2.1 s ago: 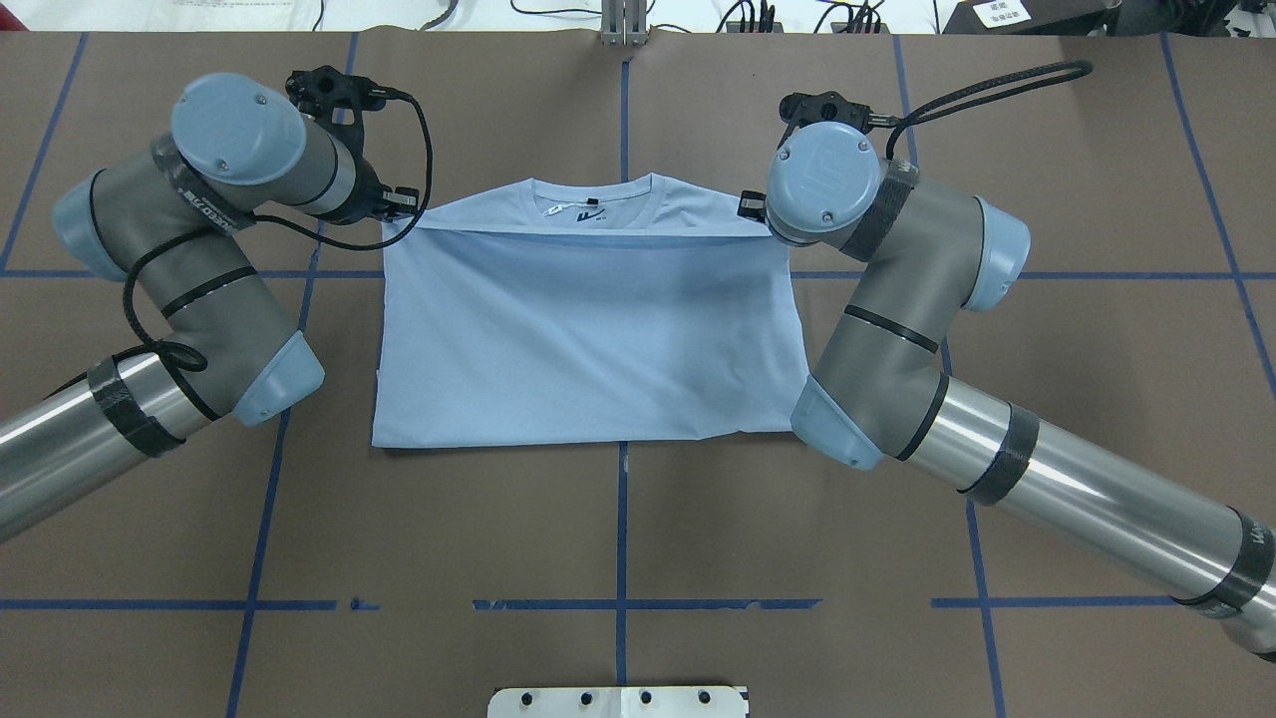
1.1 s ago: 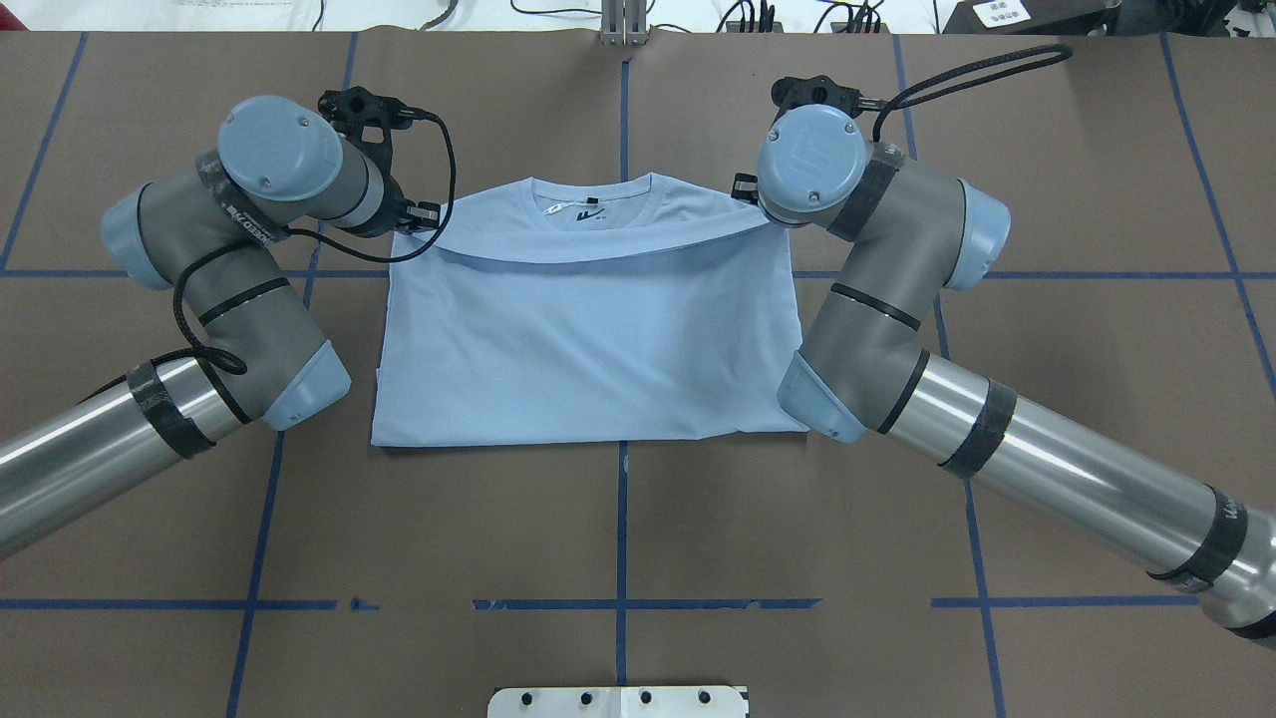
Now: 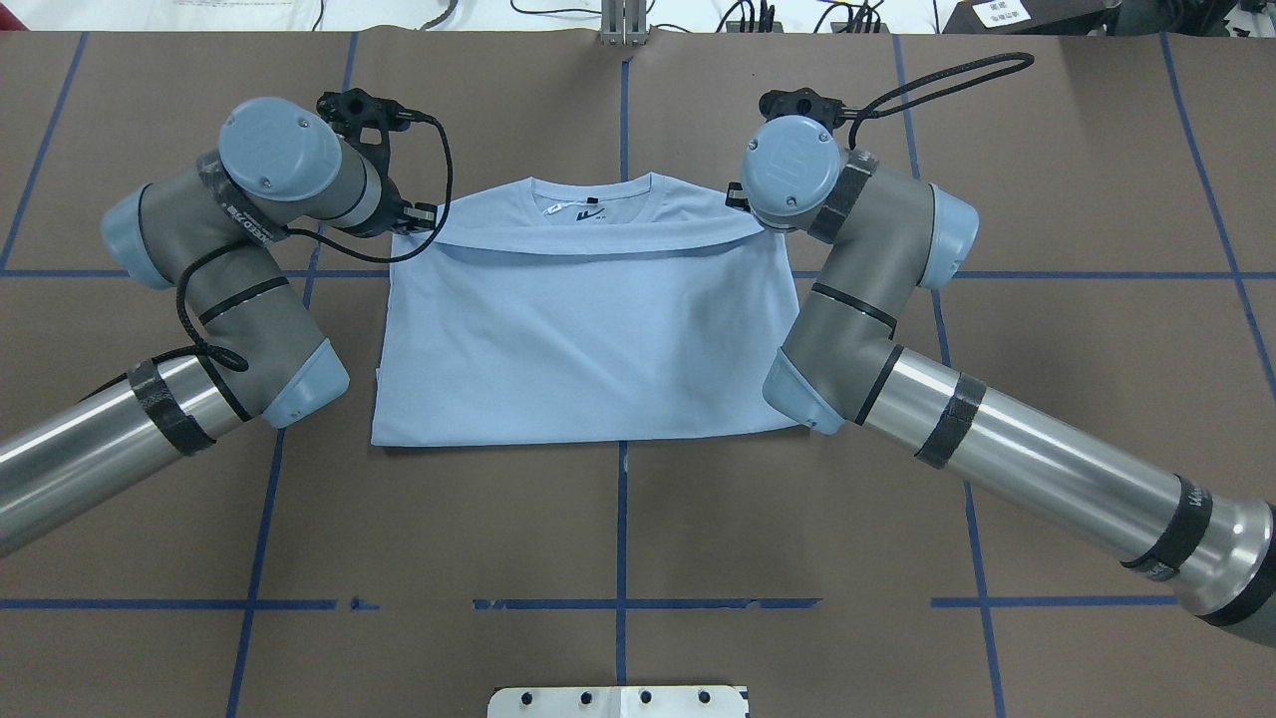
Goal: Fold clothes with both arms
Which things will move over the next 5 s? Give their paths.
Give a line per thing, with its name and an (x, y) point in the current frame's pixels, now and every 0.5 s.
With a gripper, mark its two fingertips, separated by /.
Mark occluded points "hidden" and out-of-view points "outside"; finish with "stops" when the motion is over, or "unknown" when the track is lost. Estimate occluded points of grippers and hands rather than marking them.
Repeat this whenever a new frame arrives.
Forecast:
light blue T-shirt: (594, 319) (594, 319) (594, 319) (594, 319) (594, 319) (594, 319) (594, 319) (587, 315) (542, 301) (511, 276) (484, 249)
robot's left gripper: (403, 226)/(407, 227) (384, 216)/(428, 225) (334, 272)/(404, 285) (331, 382)/(396, 386) (355, 423)/(402, 423) (373, 438)/(408, 438) (401, 448)/(403, 449) (383, 425)/(384, 425) (303, 327)/(304, 327) (306, 197)/(306, 197) (296, 105)/(297, 106)
robot's right gripper: (780, 214)/(783, 215) (753, 204)/(809, 209) (767, 206)/(840, 209) stops

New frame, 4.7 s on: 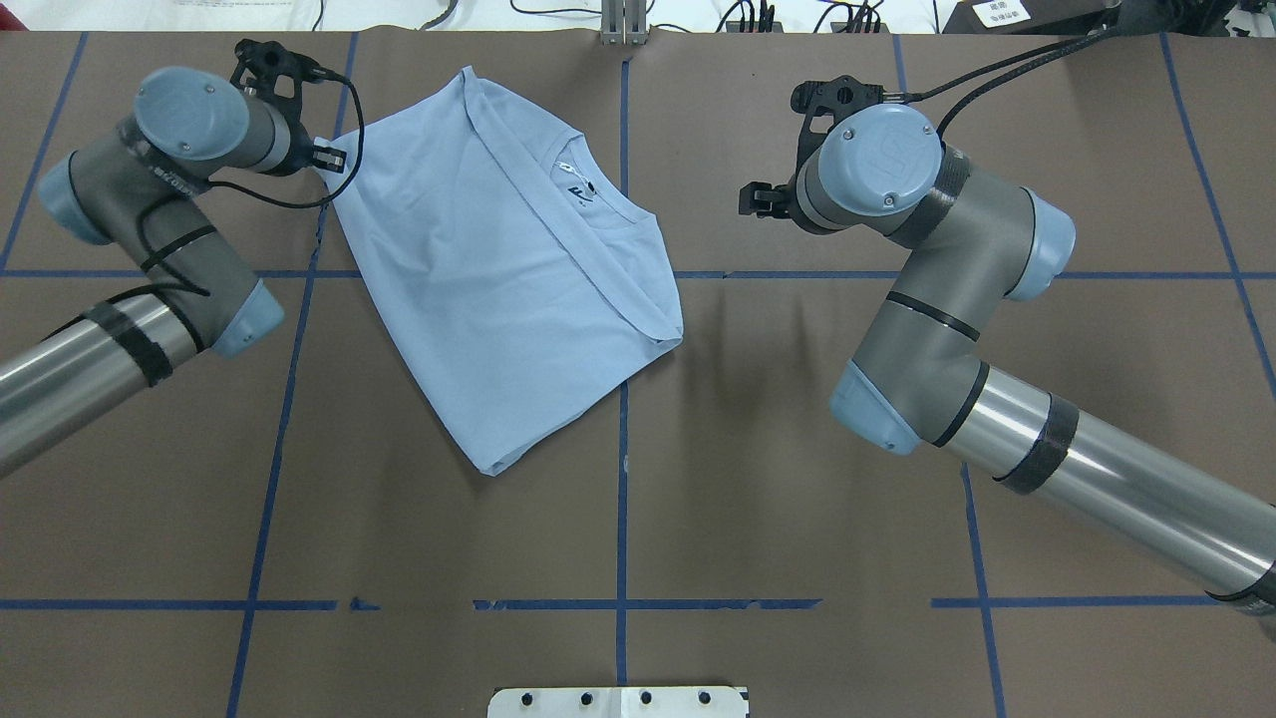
light blue T-shirt: (506, 265) (473, 240) (451, 223) (451, 223) (451, 223) (451, 223) (451, 223) (451, 223) (451, 224) (480, 248) (559, 329)
robot's left gripper: (317, 156)/(317, 156) (281, 91)/(282, 92) (252, 89)/(284, 103) (270, 127)/(335, 141) (305, 165)/(368, 174) (304, 169)/(367, 179) (304, 171)/(367, 181) (302, 175)/(365, 184) stops
robot's right gripper: (763, 210)/(836, 215) (759, 212)/(833, 217) (726, 228)/(798, 240) (642, 226)/(699, 258) (589, 252)/(633, 280) (591, 271)/(630, 291) (595, 287)/(626, 302) (598, 293)/(624, 305) (608, 297)/(610, 298) (633, 307)/(634, 307) (720, 409)/(721, 409)

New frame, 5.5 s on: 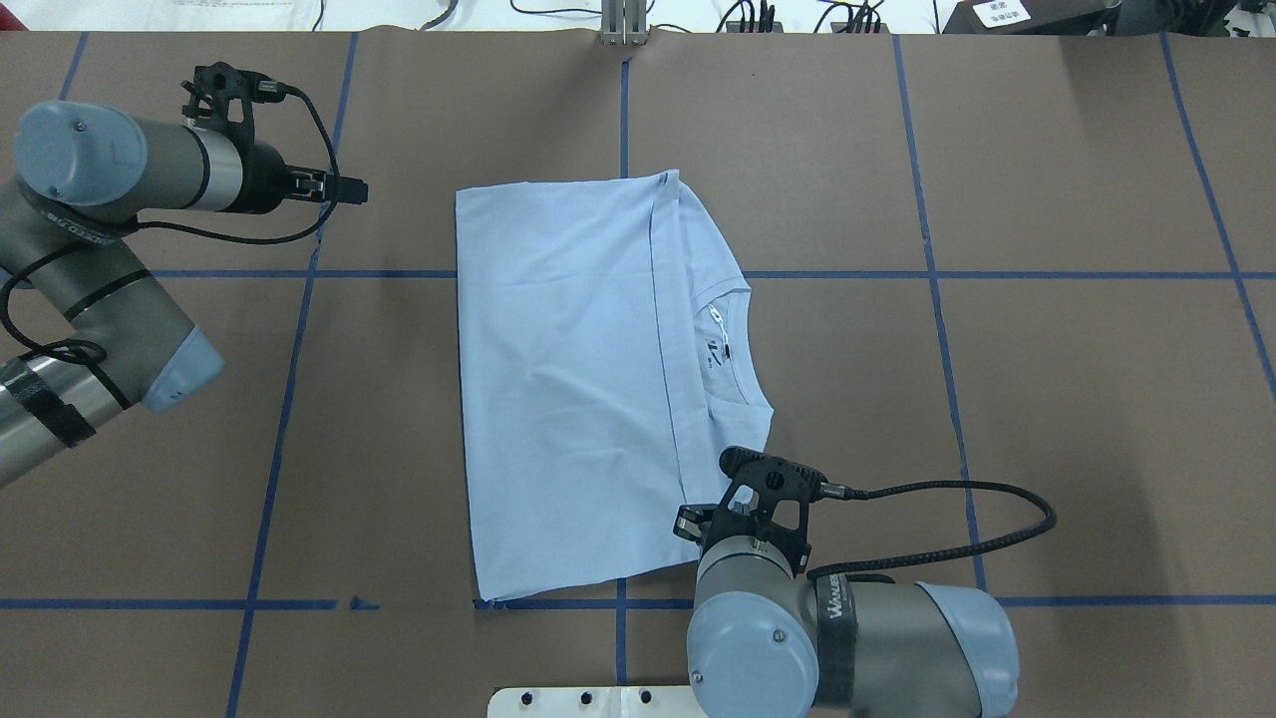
light blue T-shirt: (604, 385) (608, 392) (608, 393) (608, 393) (608, 393) (608, 393) (608, 393) (610, 393) (613, 393) (629, 413) (632, 419)
robot's right gripper: (738, 509)/(740, 509) (721, 526)/(754, 534) (684, 535)/(764, 530) (691, 565)/(737, 550) (703, 566)/(726, 557) (705, 569)/(726, 561) (714, 564)/(714, 564) (718, 539)/(718, 539) (781, 541)/(781, 541) (792, 599)/(792, 599) (759, 569)/(796, 575)

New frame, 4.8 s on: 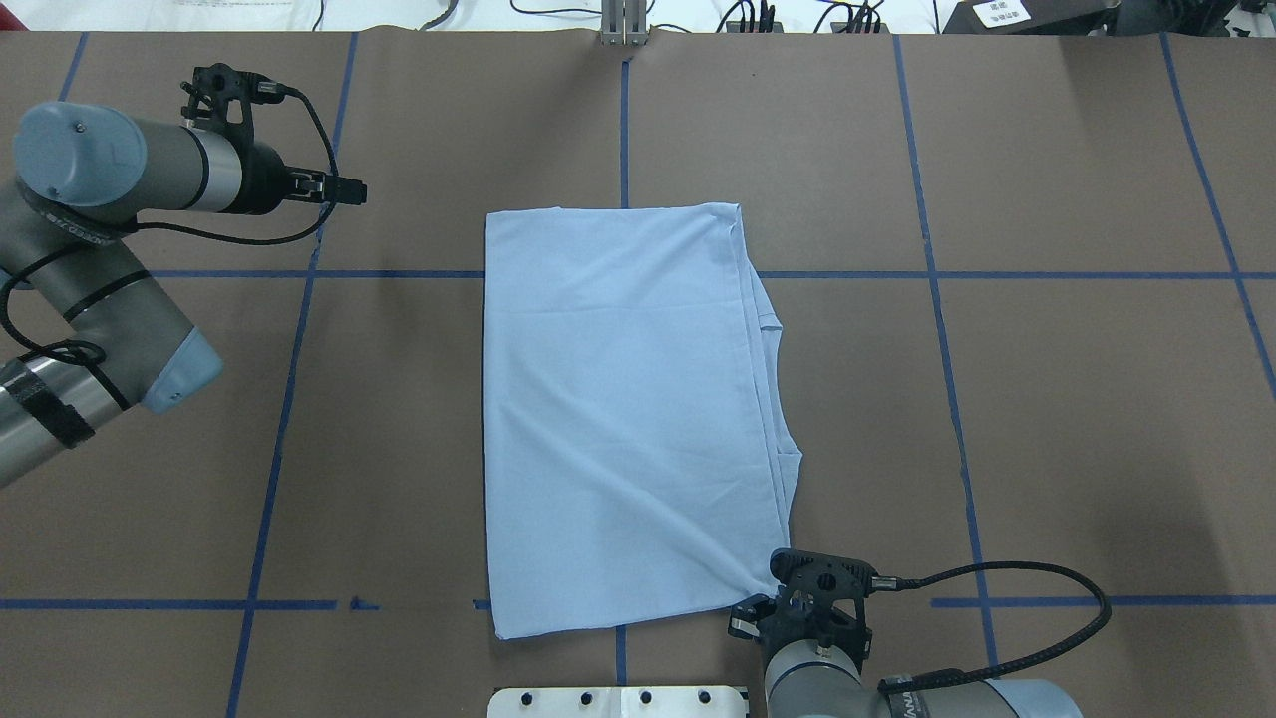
robot's left gripper: (302, 184)/(364, 194) (311, 182)/(373, 190) (339, 264)/(403, 262) (406, 424)/(476, 404) (461, 527)/(514, 500) (480, 584)/(531, 561) (485, 615)/(537, 593) (488, 623)/(538, 603) (500, 624)/(538, 608) (508, 622)/(535, 612) (522, 617)/(525, 616)
robot's right gripper: (784, 595)/(794, 597) (721, 512)/(784, 523) (709, 438)/(783, 462) (723, 409)/(795, 438) (728, 402)/(798, 434) (729, 403)/(800, 435) (730, 403)/(800, 435) (730, 403)/(800, 434) (730, 404)/(800, 435) (732, 404)/(801, 437) (742, 420)/(799, 459)

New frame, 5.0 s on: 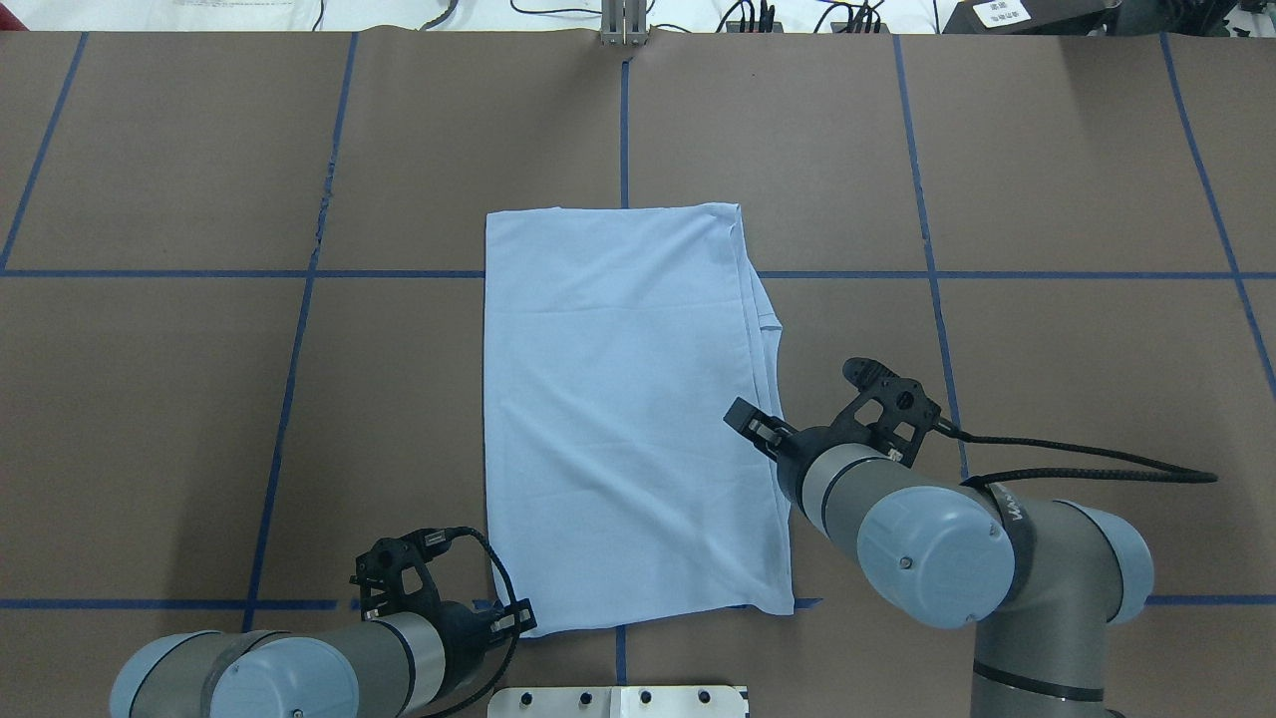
light blue T-shirt: (632, 419) (632, 419) (632, 419) (632, 419) (632, 419) (632, 419) (632, 419) (627, 438) (622, 426) (620, 375) (620, 364)
robot's left gripper: (522, 617)/(525, 616) (527, 616)/(530, 615) (531, 614)/(534, 612) (531, 612)/(534, 611) (530, 610)/(534, 609) (531, 612)/(534, 610) (533, 601)/(536, 600) (509, 593)/(513, 591) (486, 527)/(490, 526) (478, 391)/(482, 390) (487, 320)/(491, 319)
robot's right gripper: (740, 415)/(799, 454) (750, 474)/(810, 518) (748, 520)/(803, 557) (751, 534)/(795, 564) (743, 537)/(784, 565) (756, 544)/(767, 553) (755, 541)/(757, 543) (754, 526)/(756, 528) (760, 498)/(762, 500) (748, 396)/(750, 398) (725, 334)/(728, 336)

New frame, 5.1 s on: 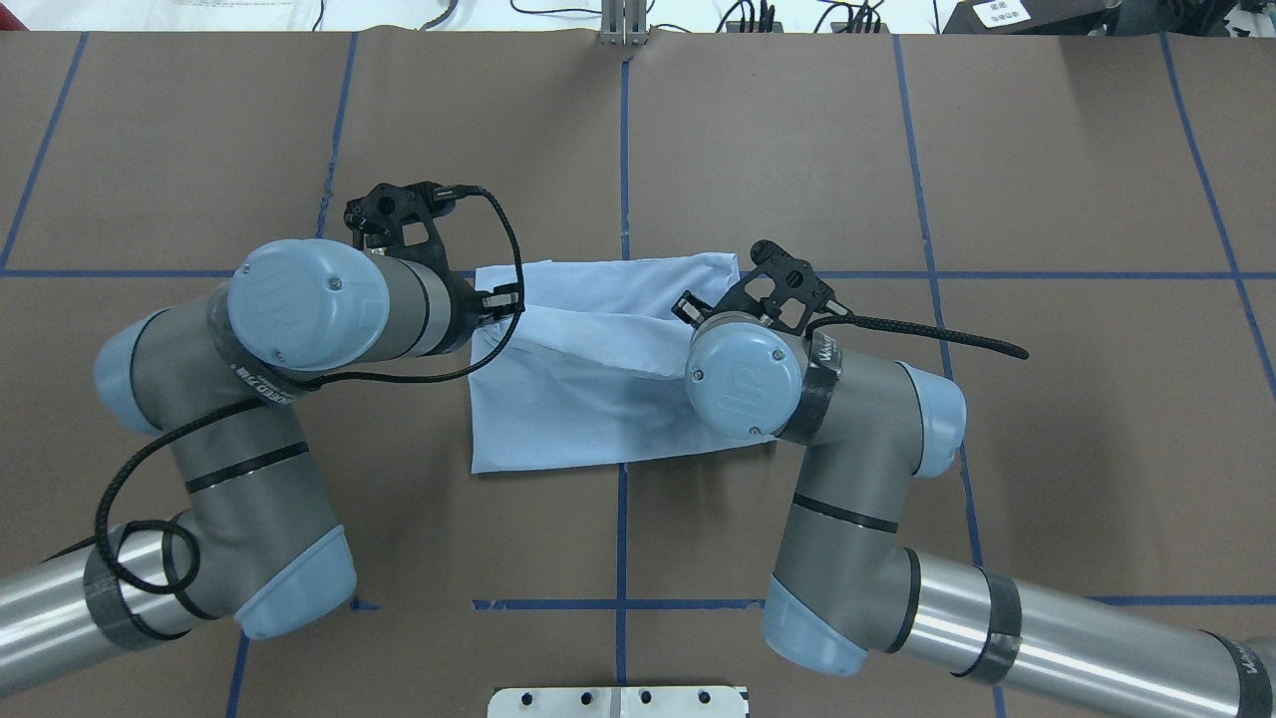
light blue T-shirt: (620, 363) (620, 358) (620, 352) (620, 351) (620, 351) (622, 348) (622, 341) stops
robot's left gripper: (488, 312)/(492, 311) (484, 290)/(488, 289) (481, 294)/(486, 293) (459, 292)/(505, 288) (443, 292)/(515, 287) stops
robot's right gripper: (722, 328)/(724, 330) (710, 301)/(712, 303) (707, 293)/(720, 301) (673, 287)/(732, 305) (636, 363)/(708, 365) (649, 368)/(719, 361) (673, 322)/(742, 316) (672, 301)/(741, 295) (670, 255)/(738, 250) (690, 189)/(755, 185) (650, 201)/(719, 200)

